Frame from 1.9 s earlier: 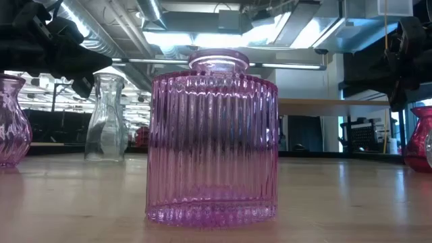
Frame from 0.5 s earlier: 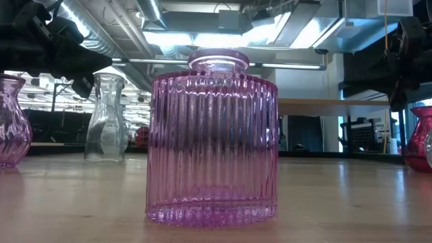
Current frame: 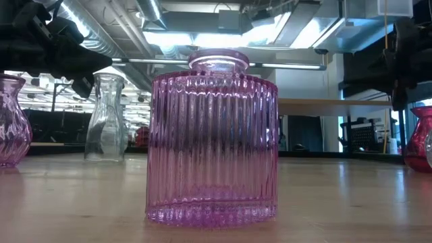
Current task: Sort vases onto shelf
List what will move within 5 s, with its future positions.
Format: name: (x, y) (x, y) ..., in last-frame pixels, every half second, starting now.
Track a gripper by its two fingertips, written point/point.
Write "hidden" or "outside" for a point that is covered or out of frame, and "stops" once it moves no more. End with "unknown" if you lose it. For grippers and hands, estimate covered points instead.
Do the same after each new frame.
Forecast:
robot's left gripper: (112, 63)/(112, 63) (122, 59)/(122, 59) (118, 41)/(118, 41) (110, 13)/(110, 13) outside outside outside outside outside stops
robot's right gripper: (344, 77)/(344, 77) (345, 60)/(345, 60) (347, 47)/(347, 47) (355, 18)/(355, 18) outside outside outside outside (410, 29)/(406, 44) (431, 71)/(431, 83) (422, 85)/outside

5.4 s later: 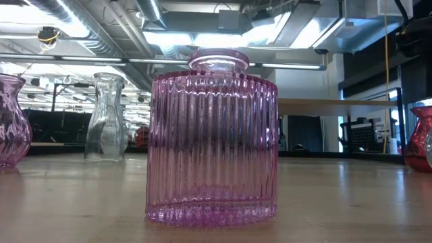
red glass vase: (427, 140) (427, 140) (427, 140) (425, 140) (421, 140) (417, 140) (411, 139) (383, 95) (355, 50) (342, 51) (335, 67)
robot's right gripper: outside outside outside (428, 103)/outside (427, 95)/outside (422, 112)/outside (413, 118)/(416, 118) (385, 80)/(386, 80) (352, 15)/(352, 15) (339, 40)/(339, 40) (332, 58)/(332, 58)

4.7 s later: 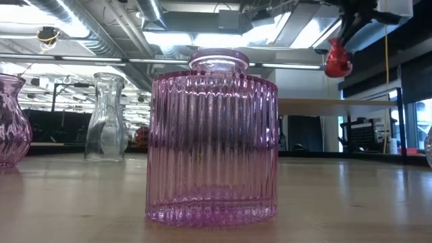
red glass vase: (338, 59) (333, 73) (334, 78) (339, 84) (342, 87) (345, 88) (347, 88) stops
robot's right gripper: (339, 45)/(339, 45) (334, 66)/(334, 66) (340, 66)/(340, 66) (346, 72)/(346, 72) (350, 78)/(350, 78) (350, 78)/(351, 78) (342, 73)/(351, 76) (348, 57)/(358, 62) (376, 38)/(377, 38) (371, 55)/(371, 55) (354, 78)/(354, 78)

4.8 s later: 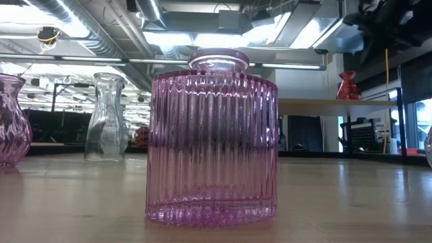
robot's right gripper: (361, 66)/(361, 66) (353, 83)/(353, 83) (348, 91)/(348, 91) (348, 93)/(348, 93) (349, 93)/(349, 93) (347, 93)/(347, 93) (349, 94)/(349, 94) (355, 63)/(355, 63) (360, 88)/(360, 88) (362, 88)/(362, 88) (355, 91)/(355, 91)

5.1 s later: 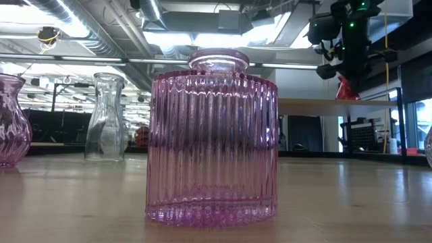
tall clear glass vase: (106, 117) (106, 117) (106, 117) (106, 117) (106, 117) (106, 117) (106, 117) (105, 117) (115, 105) (175, 44) (211, 17)
robot's left gripper: outside outside outside outside outside outside (130, 64)/(131, 54) (113, 82)/(114, 75) (103, 93)/(103, 91) (161, 19)/(161, 19) outside
robot's right gripper: (355, 91)/(355, 91) (352, 91)/(352, 91) (359, 81)/(359, 81) (322, 23)/(322, 23) outside outside outside outside outside outside outside

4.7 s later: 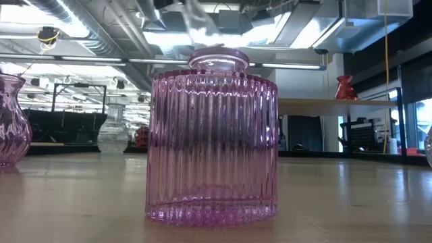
tall clear glass vase: (199, 20) (220, 15) (240, 9) (261, 3) (259, 10) (280, 20) (305, 62) (309, 78) (309, 82) stops
robot's left gripper: (188, 4)/(188, 3) outside outside outside outside outside outside outside stops
robot's right gripper: outside outside outside outside outside/(238, 2) (269, 7)/(275, 12) (298, 48)/(307, 49) (300, 63)/(309, 63) (300, 73)/(309, 73) (305, 76)/(314, 76) (304, 77)/(315, 77)

